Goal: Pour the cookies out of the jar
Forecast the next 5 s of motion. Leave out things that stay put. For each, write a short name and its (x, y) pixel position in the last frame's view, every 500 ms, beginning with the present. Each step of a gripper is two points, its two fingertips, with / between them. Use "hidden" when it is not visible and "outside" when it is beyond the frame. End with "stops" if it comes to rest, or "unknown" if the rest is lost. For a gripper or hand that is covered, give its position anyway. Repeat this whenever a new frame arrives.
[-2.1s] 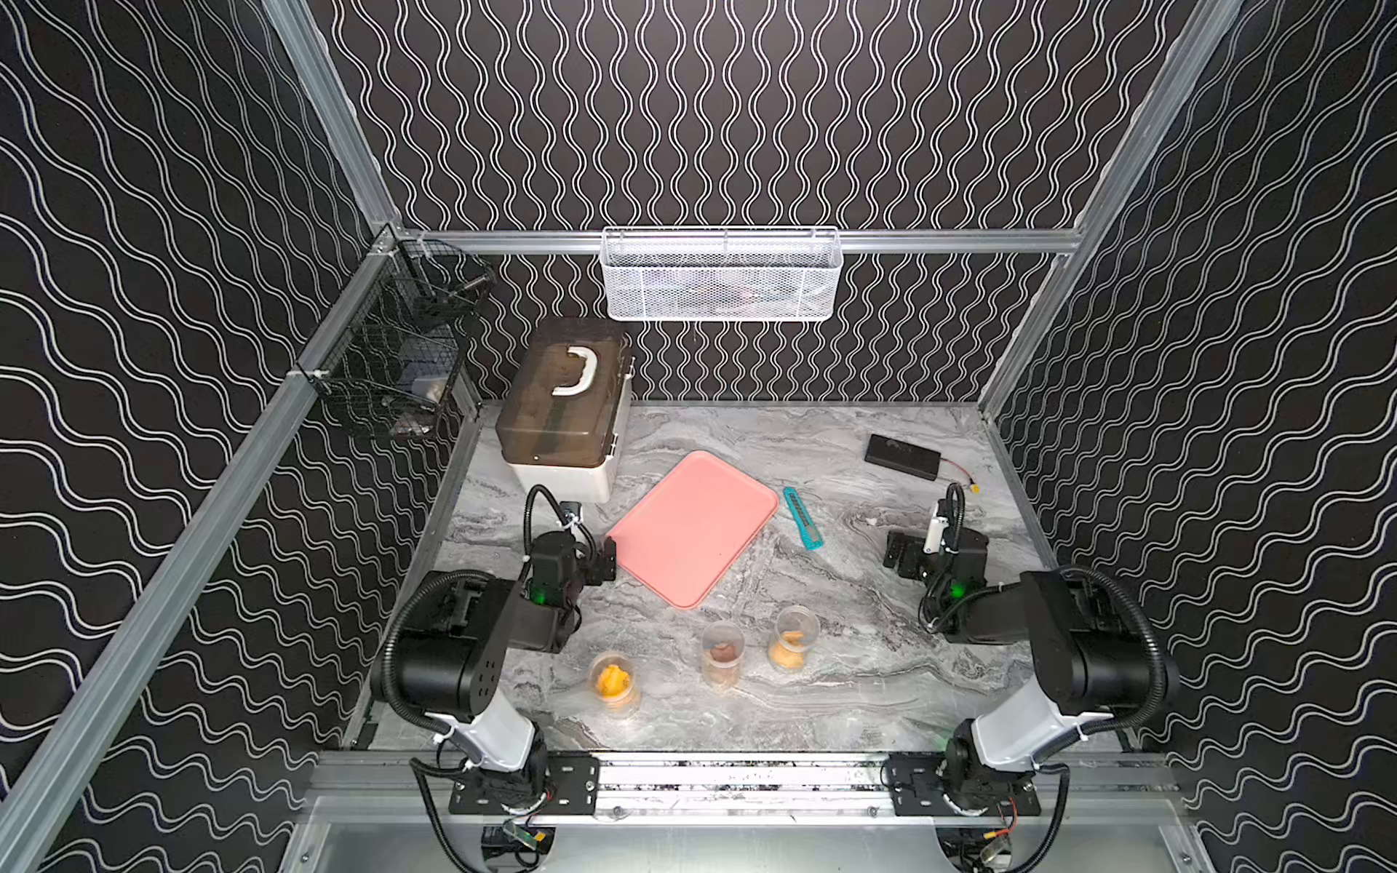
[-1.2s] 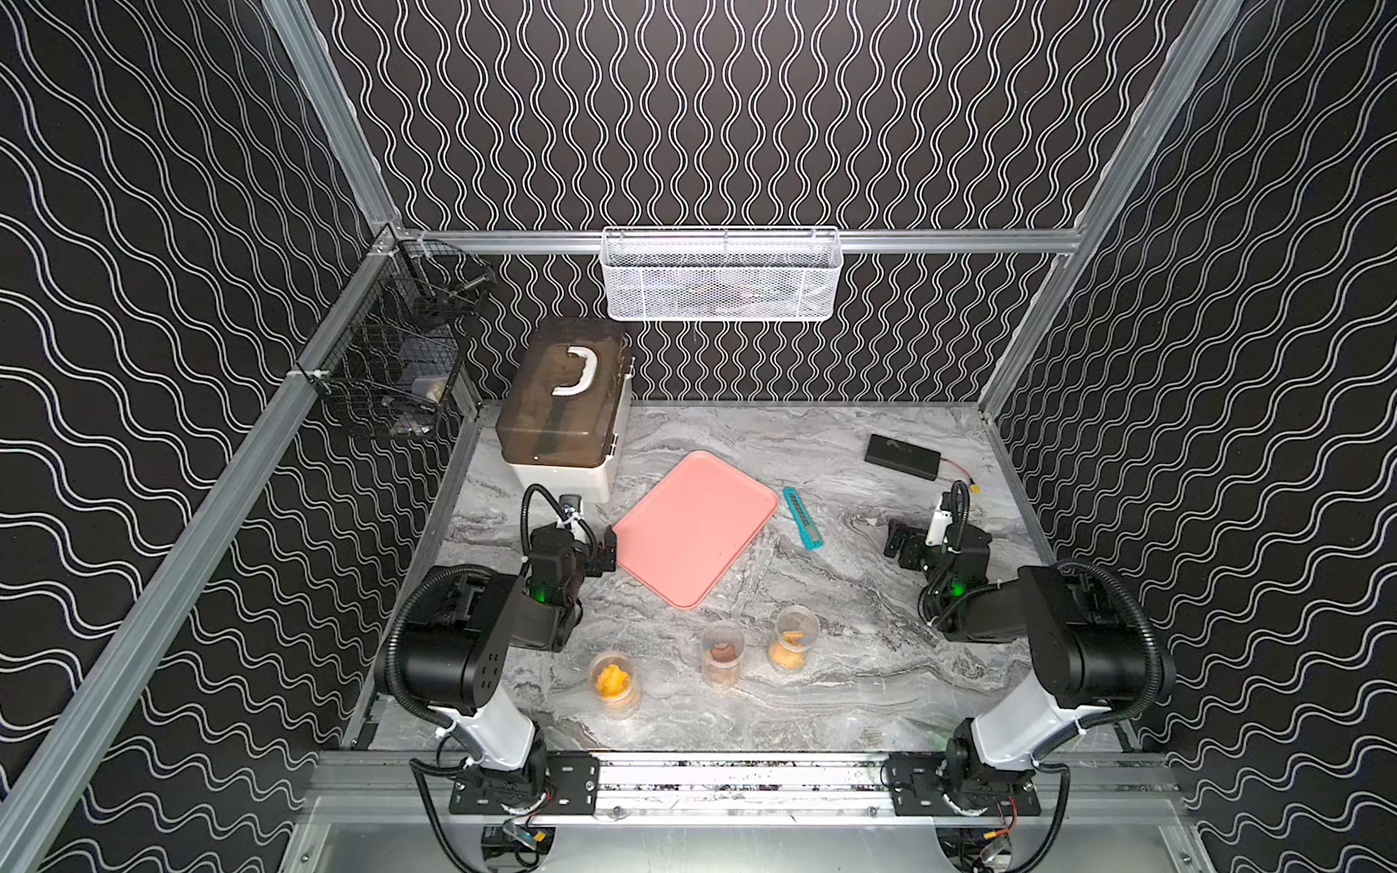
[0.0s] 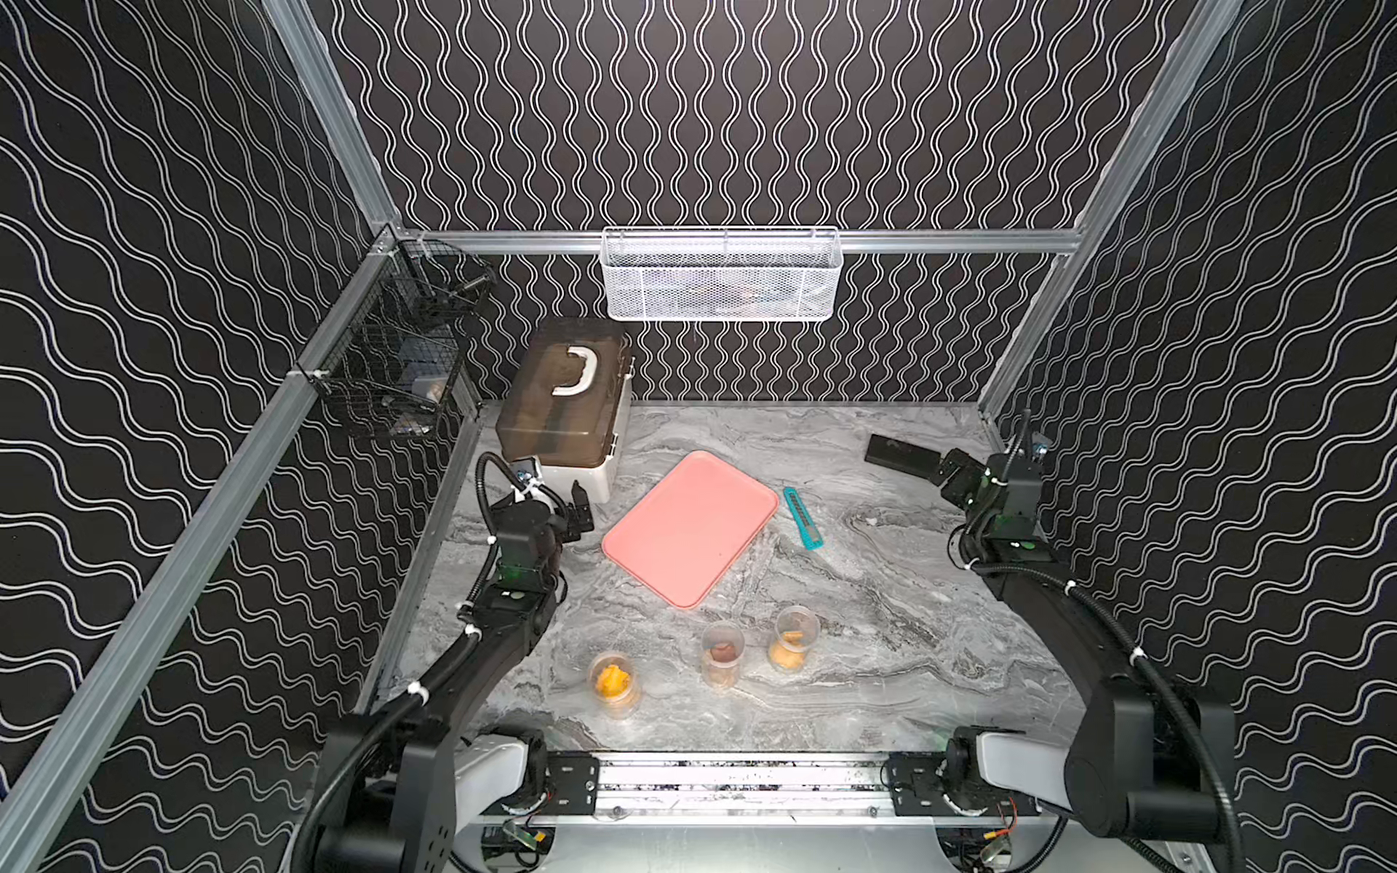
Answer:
robot's left gripper: (517, 493)/(576, 484) (524, 496)/(581, 475) (590, 522)/(640, 515) (615, 566)/(664, 571) stops
robot's right gripper: (952, 453)/(1002, 485) (901, 454)/(944, 485) (848, 503)/(894, 525) (795, 570)/(850, 573) (774, 610)/(833, 600) (774, 629)/(831, 618) (770, 638)/(823, 626) (770, 641)/(820, 630) stops

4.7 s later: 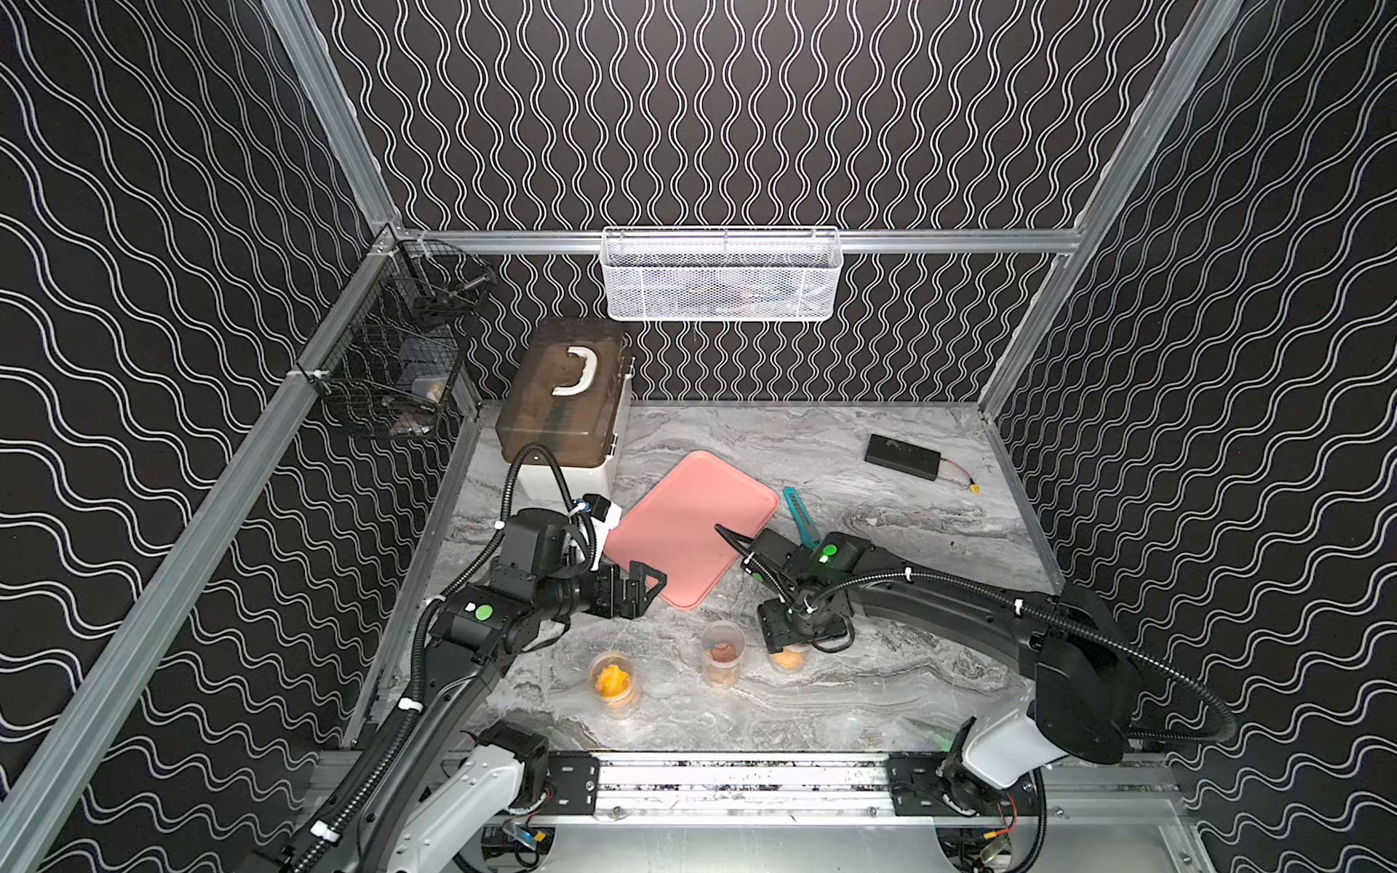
clear plastic cookie jar: (792, 639) (792, 639) (792, 638) (794, 626) (810, 589) (814, 574) (795, 551) (775, 529) (757, 516) (746, 517) (739, 524)
clear jar lid: (797, 624) (797, 624) (797, 623) (799, 611) (819, 574) (827, 561) (815, 540) (803, 521) (791, 509) (782, 512) (777, 519)
yellow-orange cookies: (788, 650) (788, 650) (788, 649) (790, 637) (803, 598) (803, 581) (781, 556) (760, 533) (743, 516) (733, 518) (725, 527)
robot's left gripper: (618, 571)/(666, 580) (617, 571)/(665, 580) (617, 571)/(665, 580) (618, 570)/(666, 579) (637, 562)/(680, 562) (645, 555)/(683, 550) (648, 549)/(673, 536) (668, 537)/(668, 510) (677, 529)/(669, 506) (709, 534)/(707, 511) (729, 541)/(729, 519)
robot's right gripper: (772, 641)/(813, 632) (774, 641)/(811, 633) (774, 637)/(812, 629) (779, 622)/(817, 616) (800, 586)/(838, 587) (807, 568)/(841, 575) (801, 547)/(830, 559) (783, 521)/(802, 538) (769, 500)/(780, 520) (760, 504)/(769, 524) (752, 513)/(761, 532)

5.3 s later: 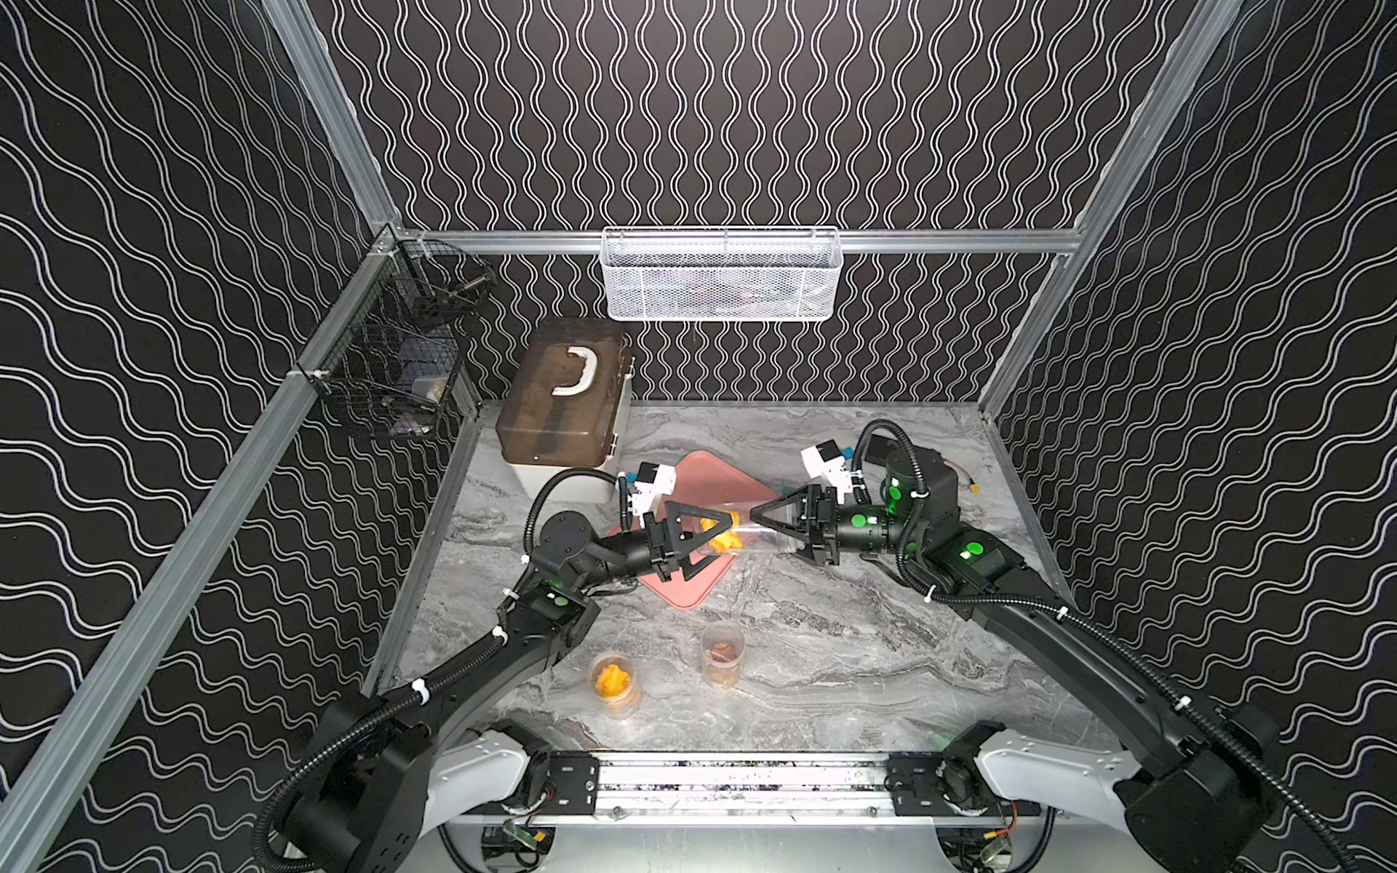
robot's right gripper: (751, 516)/(759, 534) (751, 519)/(759, 537) (750, 520)/(757, 538) (749, 523)/(756, 540) (748, 524)/(756, 541) (748, 525)/(756, 542) (751, 522)/(766, 547) (776, 523)/(789, 546) stops

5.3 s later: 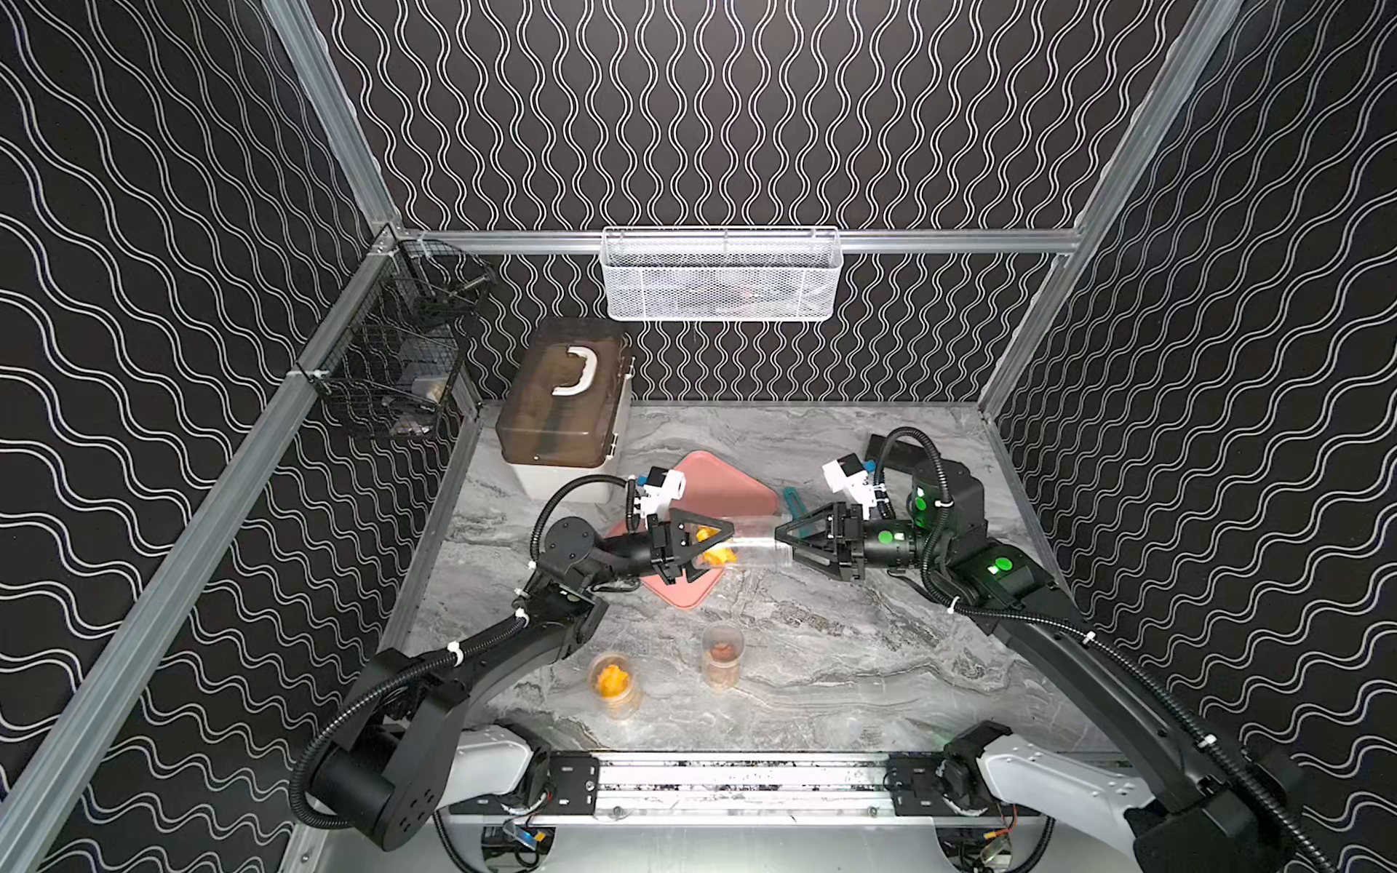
clear plastic cookie jar: (738, 541) (731, 536) (723, 530) (711, 526) (701, 522) (694, 522) (690, 522) (685, 522) stops
clear jar lid: (784, 539) (789, 538) (808, 526) (823, 559) (834, 587) (836, 600) stops
yellow-orange cookies: (714, 546) (707, 540) (696, 535) (685, 532) (675, 529) (668, 528) (664, 528) (661, 528) stops
robot's left gripper: (734, 544)/(731, 528) (724, 539)/(720, 522) (717, 534)/(711, 517) (704, 529)/(698, 511) (693, 528)/(686, 510) (688, 526)/(680, 508) (684, 526)/(675, 509) (681, 526)/(672, 509) (678, 526)/(670, 508) (676, 528)/(669, 507) (673, 537)/(669, 515)
robot's right gripper: (777, 533)/(784, 548) (779, 532)/(787, 546) (798, 516)/(811, 531) (814, 553)/(844, 567) (827, 592)/(861, 602) (828, 605)/(862, 612) (828, 615)/(864, 621) (821, 614)/(867, 622) (819, 581)/(865, 592) (818, 570)/(860, 582) (813, 570)/(854, 582)

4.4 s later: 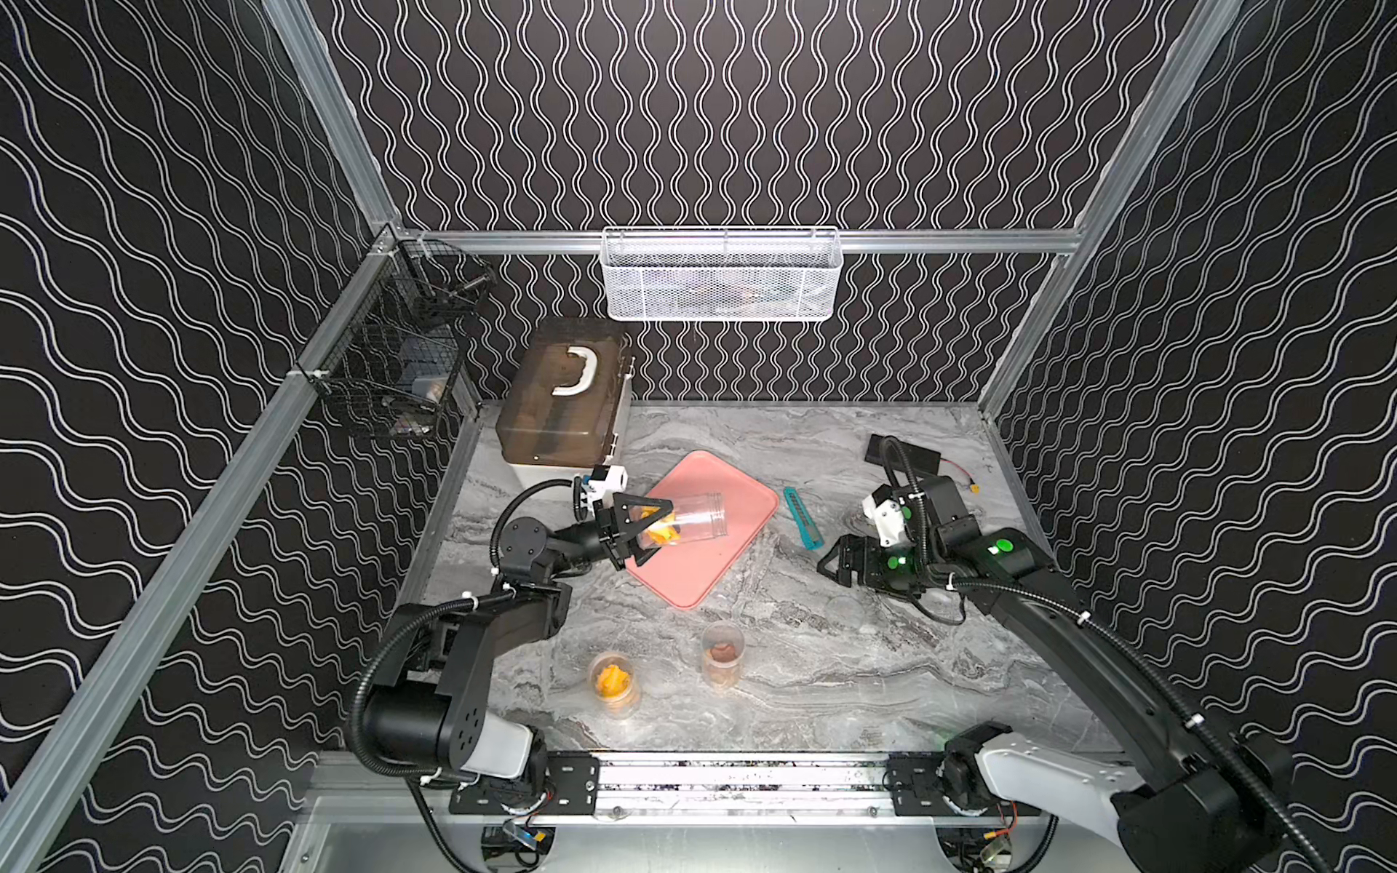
clear plastic cookie jar: (683, 519) (677, 526) (673, 529) (661, 530) stops
yellow-orange cookies: (659, 526) (655, 535) (651, 537) (640, 541) (631, 543) (637, 542) (649, 541) (651, 543) (652, 542) (669, 548) (680, 549)
robot's left gripper: (677, 527)/(671, 506) (673, 535)/(668, 513) (672, 541)/(669, 519) (653, 540)/(651, 517) (643, 544)/(643, 520) (638, 549)/(643, 524) (634, 550)/(642, 527) (627, 548)/(638, 525) (631, 546)/(649, 526) stops

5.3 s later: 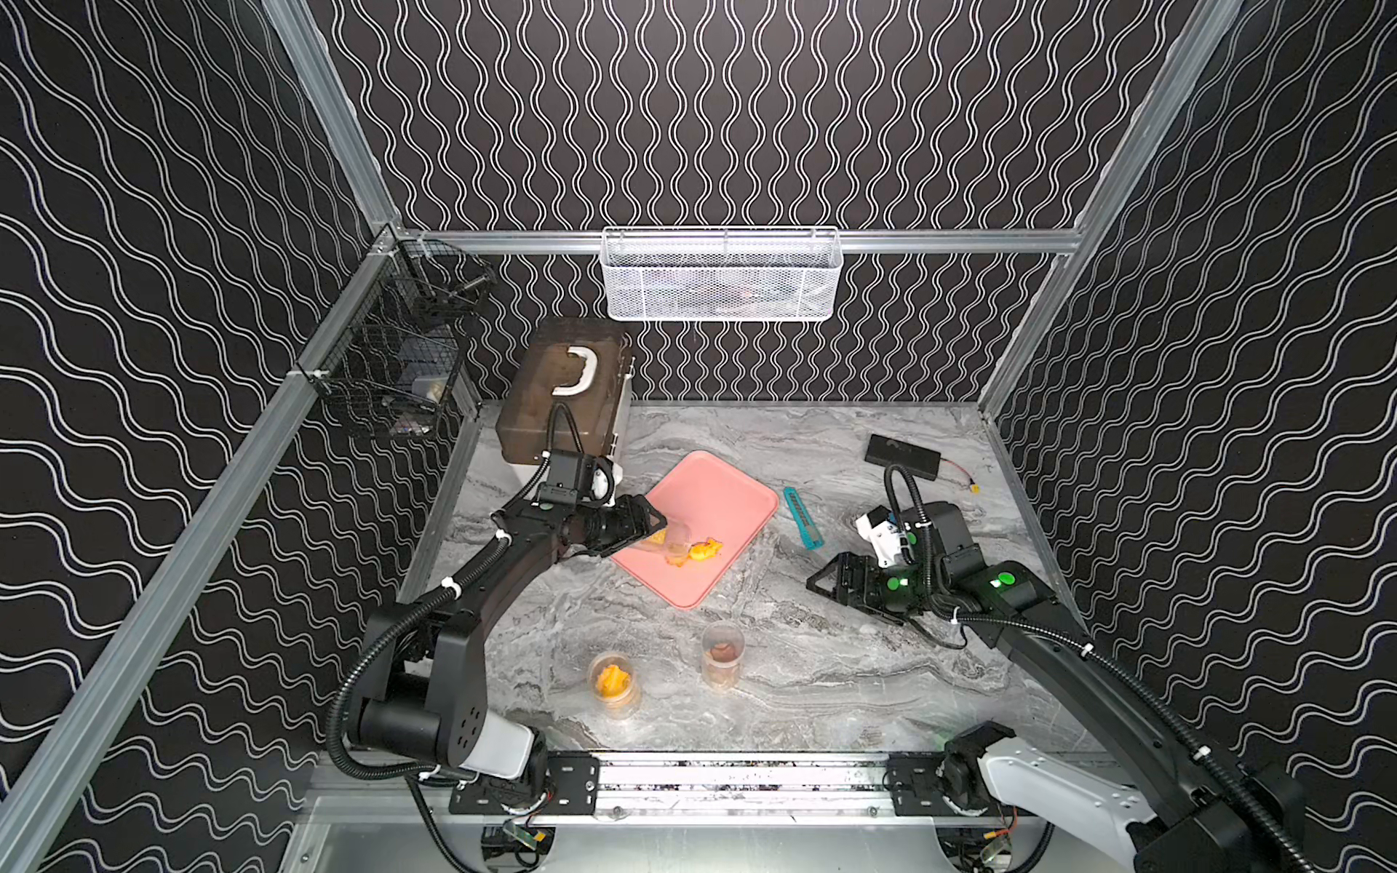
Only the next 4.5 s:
clear plastic cookie jar: (659, 537) (662, 540) (665, 543) (660, 536) (669, 530) (678, 525) (685, 518) (692, 505) (704, 489) (728, 493)
robot's left gripper: (638, 535)/(665, 521) (644, 531)/(676, 526) (641, 539)/(674, 536) (634, 525)/(665, 519) (640, 526)/(666, 513) (654, 528)/(675, 512) (664, 521)/(680, 503) (670, 507)/(681, 488) (685, 491)/(686, 471) (718, 498)/(718, 480)
robot's right gripper: (807, 584)/(844, 600) (807, 582)/(844, 598) (807, 582)/(844, 598) (808, 584)/(845, 600) (812, 582)/(852, 598) (813, 582)/(854, 599) (807, 559)/(843, 576) (791, 523)/(811, 544) (785, 508)/(794, 533) (779, 499)/(784, 525)

